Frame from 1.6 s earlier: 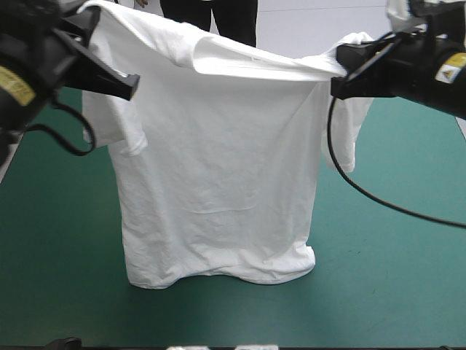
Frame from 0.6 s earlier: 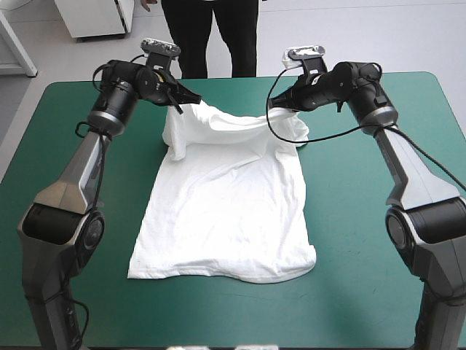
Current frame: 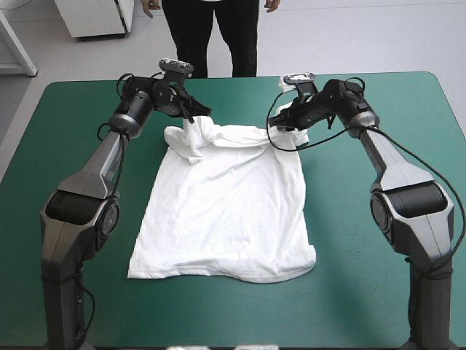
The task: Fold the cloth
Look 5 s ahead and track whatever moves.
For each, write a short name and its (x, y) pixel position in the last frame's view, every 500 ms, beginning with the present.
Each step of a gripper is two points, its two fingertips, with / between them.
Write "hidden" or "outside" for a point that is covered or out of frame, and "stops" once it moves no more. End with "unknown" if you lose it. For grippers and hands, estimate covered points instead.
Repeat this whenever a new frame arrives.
white t-shirt: (227, 203) (228, 203) (228, 202) (229, 201) (229, 201) (229, 201) (229, 200) (229, 200) (226, 185) (222, 163) (227, 131)
left gripper: (183, 116)/(195, 118) (164, 166)/(178, 164) (145, 216)/(161, 211) (131, 256)/(149, 247) (135, 260)/(154, 251) (140, 265)/(158, 255) (140, 264)/(157, 256) (145, 259)/(149, 257) (130, 196)/(134, 197) (91, 104)/(95, 111) (50, 49)/(56, 58)
right gripper: (280, 128)/(293, 130) (296, 148)/(310, 157) (311, 167)/(326, 185) (320, 188)/(336, 212) (308, 216)/(323, 236) (296, 243)/(310, 260) (303, 256)/(311, 261) (301, 260)/(307, 263) (316, 200)/(320, 199) (349, 100)/(351, 93) (387, 35)/(390, 26)

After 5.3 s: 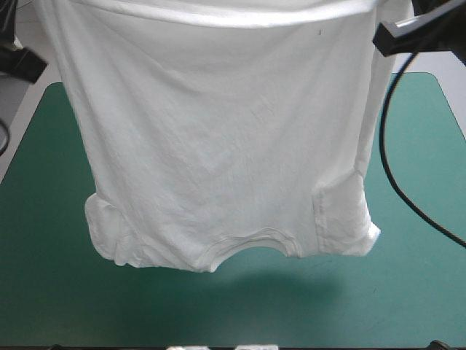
white t-shirt: (224, 117) (243, 70) (254, 41) (257, 90) (250, 142) (246, 188) (247, 214) (248, 218) (250, 222) stops
left gripper: outside outside outside (171, 56)/(174, 61) (151, 163)/(155, 164) (139, 250)/(144, 248) (139, 285)/(144, 282) (133, 255)/(144, 245) (128, 224)/(143, 208) (145, 186)/(163, 168) (160, 184)/(175, 185)
right gripper: outside outside outside (340, 90)/(344, 88) (340, 175)/(344, 175) (343, 247)/(347, 248) (350, 279)/(355, 283) (348, 238)/(356, 252) (346, 198)/(357, 222) (335, 147)/(346, 170) (332, 139)/(344, 158)

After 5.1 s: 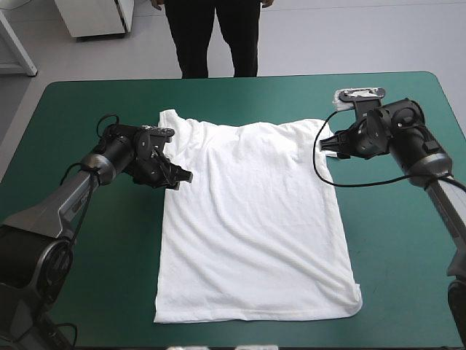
white t-shirt: (250, 222) (250, 222) (250, 222) (250, 222) (250, 221) (244, 196) (248, 157) (254, 135) (259, 115) (263, 108) (262, 140)
left gripper: (162, 184)/(177, 189) (165, 187)/(174, 189) (167, 189)/(172, 190) (167, 189)/(172, 190) (158, 174)/(162, 174) (139, 129)/(142, 133) (137, 96)/(139, 102) (151, 84)/(153, 89) (167, 75)/(170, 78) (178, 83)/(182, 85) (175, 151)/(179, 151)
right gripper: (332, 139)/(344, 157) (326, 156)/(335, 171) (320, 172)/(327, 184) (322, 183)/(326, 184) (320, 160)/(324, 163) (335, 134)/(339, 137) (341, 91)/(345, 88) (340, 80)/(344, 78) (339, 73)/(343, 74) (338, 84)/(342, 87) (338, 157)/(342, 159)

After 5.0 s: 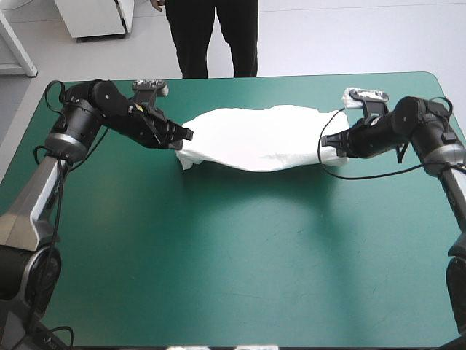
white t-shirt: (263, 138) (257, 173) (255, 194) (253, 199) (253, 199) (253, 199) (253, 199) (253, 198) (251, 199) (250, 199) (248, 199)
left gripper: (175, 147)/(180, 147) (162, 212)/(167, 211) (161, 246)/(166, 244) (151, 247)/(165, 253) (139, 158)/(153, 149) (144, 158)/(158, 148) stops
right gripper: (339, 153)/(343, 155) (330, 210)/(335, 212) (333, 239)/(338, 240) (329, 246)/(344, 240) (354, 147)/(362, 170) (344, 159)/(351, 174) (340, 168)/(346, 176) (341, 173)/(345, 175) (325, 171)/(331, 176) (309, 169)/(317, 176) (293, 166)/(302, 177)

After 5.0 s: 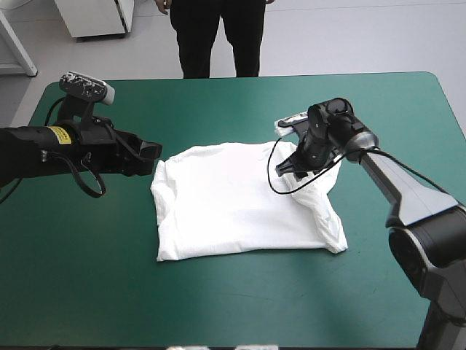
white t-shirt: (248, 199) (248, 199) (248, 199) (248, 199) (246, 199) (246, 199) (246, 201) (246, 204) (246, 201) (248, 190) (248, 186)
left gripper: (146, 158)/(160, 148) (136, 203)/(150, 188) (139, 253)/(153, 236) (159, 245)/(177, 254) (163, 249)/(168, 250) (163, 249)/(168, 250) (159, 245)/(164, 246) (155, 242)/(160, 242) (156, 223)/(161, 223) (164, 180)/(169, 182) (170, 167)/(175, 168)
right gripper: (293, 166)/(302, 177) (327, 140)/(341, 161) (355, 149)/(368, 177) (359, 167)/(371, 194) (339, 214)/(352, 238) (321, 232)/(329, 248) (326, 228)/(333, 239) (332, 225)/(338, 231) (331, 209)/(336, 212) (321, 177)/(325, 179) (315, 165)/(319, 167)

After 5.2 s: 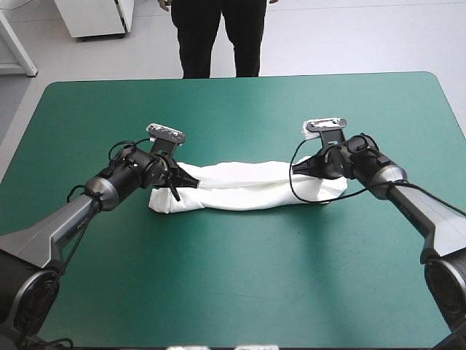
white t-shirt: (248, 186) (248, 186) (248, 186) (248, 186) (248, 186) (248, 186) (248, 185) (247, 185) (241, 185) (240, 184) (246, 177)
left gripper: (172, 170)/(176, 171) (166, 176)/(181, 164) (160, 167)/(175, 153) (194, 173)/(208, 160) (228, 193)/(241, 180) (233, 191)/(245, 180) (237, 190)/(247, 180) (240, 188)/(250, 179) stops
right gripper: (314, 167)/(318, 169) (312, 158)/(325, 171) (331, 139)/(343, 157) (400, 130)/(408, 157) (383, 133)/(380, 151) (364, 143)/(361, 162) (344, 153)/(343, 173) (325, 162)/(325, 181) (308, 164)/(309, 178) (307, 170)/(309, 177) (311, 150)/(312, 156)

